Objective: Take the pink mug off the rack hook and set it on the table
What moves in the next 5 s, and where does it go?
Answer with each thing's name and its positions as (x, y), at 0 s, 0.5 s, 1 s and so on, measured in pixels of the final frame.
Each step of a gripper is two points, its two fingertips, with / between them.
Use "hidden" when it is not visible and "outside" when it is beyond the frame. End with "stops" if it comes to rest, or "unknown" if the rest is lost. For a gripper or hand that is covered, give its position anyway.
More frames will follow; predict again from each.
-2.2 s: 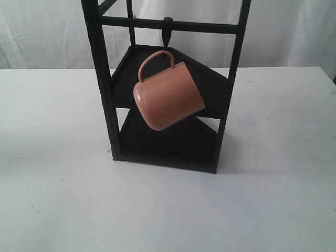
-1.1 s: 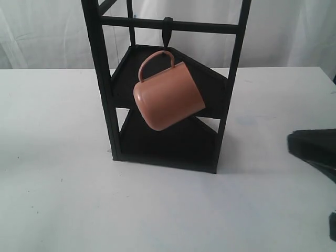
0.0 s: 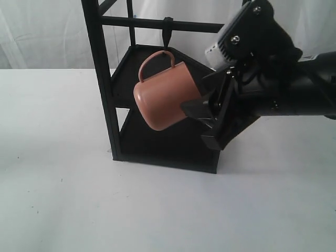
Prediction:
pink mug: (168, 94) (166, 95) (165, 95) (163, 95) (157, 86) (149, 81) (193, 194) (272, 186) (274, 196) (275, 205) (274, 205)
robot's right gripper: (184, 110)/(204, 85) (166, 120)/(183, 96) (148, 115)/(166, 90) (134, 119)/(151, 98) (142, 105)/(145, 102) (130, 101)/(133, 98) (183, 220)/(185, 214) (260, 205)/(263, 201) (259, 225)/(261, 221) (259, 231)/(262, 227) (254, 235)/(263, 218)

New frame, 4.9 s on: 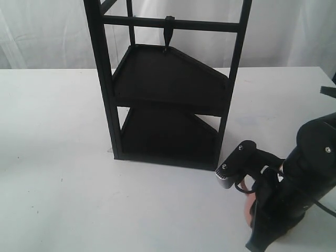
robot's right gripper: (255, 232)/(261, 220) (255, 230)/(267, 209) (260, 212)/(275, 192) (271, 183)/(290, 162) (297, 121)/(297, 121) (293, 139)/(293, 139) (293, 139)/(293, 138) (306, 130)/(306, 130) (316, 162)/(316, 162) (317, 194)/(317, 194) outside

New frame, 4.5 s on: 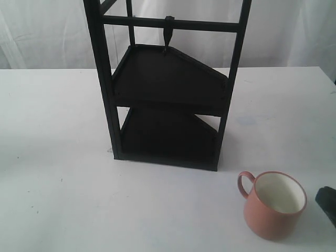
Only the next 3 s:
robot's right gripper: (317, 194)/(317, 194) outside outside outside stops

